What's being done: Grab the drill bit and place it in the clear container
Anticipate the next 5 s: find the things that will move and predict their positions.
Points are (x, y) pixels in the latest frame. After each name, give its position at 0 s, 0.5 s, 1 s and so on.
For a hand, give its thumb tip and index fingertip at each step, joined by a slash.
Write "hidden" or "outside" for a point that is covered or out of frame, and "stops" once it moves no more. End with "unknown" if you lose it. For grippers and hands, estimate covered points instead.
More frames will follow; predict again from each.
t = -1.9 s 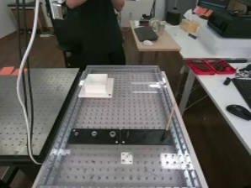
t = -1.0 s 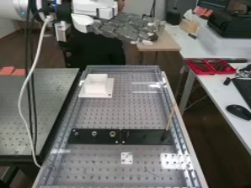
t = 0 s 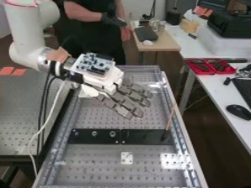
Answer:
five-fingered robot hand: (128, 84)/(151, 95) (130, 108)/(153, 121) (137, 118)/(155, 129) (144, 124)/(153, 129) (146, 125)/(153, 126) (147, 127)/(155, 127) (147, 127)/(154, 127) (147, 127)/(153, 127) (147, 127)/(154, 127) (147, 127)/(154, 126) (148, 120)/(155, 119)
human hand in black glove on the left: (120, 18)/(127, 24) (123, 27)/(130, 32) (125, 29)/(132, 34) (128, 30)/(136, 37) (129, 32)/(137, 38) (130, 33)/(138, 39) (130, 34)/(138, 39) (131, 34)/(139, 40) (131, 35)/(139, 40) (131, 35)/(139, 40) (131, 29)/(139, 32)
bare human hand on the right: (130, 31)/(128, 40) (132, 38)/(129, 47) (131, 39)/(128, 47) (129, 40)/(128, 47) (129, 40)/(128, 47) (129, 41)/(128, 47) (129, 41)/(128, 47) (130, 41)/(128, 47) (130, 41)/(128, 47) (130, 41)/(128, 47) (132, 39)/(129, 47)

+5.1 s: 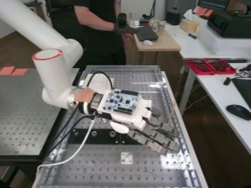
five-fingered robot hand: (148, 118)/(155, 118) (147, 85)/(155, 84) (145, 62)/(153, 60) (144, 49)/(153, 47) (145, 58)/(153, 55) (146, 67)/(155, 65) (147, 75)/(156, 73) (145, 72)/(159, 69) (144, 70)/(161, 65) (141, 61)/(161, 61) (135, 48)/(157, 51)
human hand in black glove on the left: (131, 28)/(138, 30) (129, 14)/(137, 16) (129, 11)/(137, 13) (130, 10)/(137, 13) (130, 16)/(137, 18) (131, 20)/(137, 23) (131, 23)/(136, 26) (129, 22)/(136, 25) (128, 21)/(135, 24) (124, 10)/(132, 13) (124, 2)/(130, 4)
bare human hand on the right: (132, 38)/(129, 47) (133, 38)/(130, 47) outside outside outside (133, 36)/(130, 44) (132, 37)/(129, 46) (131, 34)/(128, 41) (130, 30)/(127, 36) (127, 17)/(121, 20) (126, 7)/(120, 13)

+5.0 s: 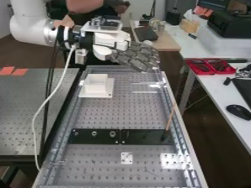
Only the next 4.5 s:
five-fingered robot hand: (135, 48)/(157, 51) (135, 43)/(158, 45) (135, 40)/(158, 40) (135, 29)/(158, 27) (135, 27)/(161, 23) (135, 27)/(162, 24) (135, 26)/(163, 23) stops

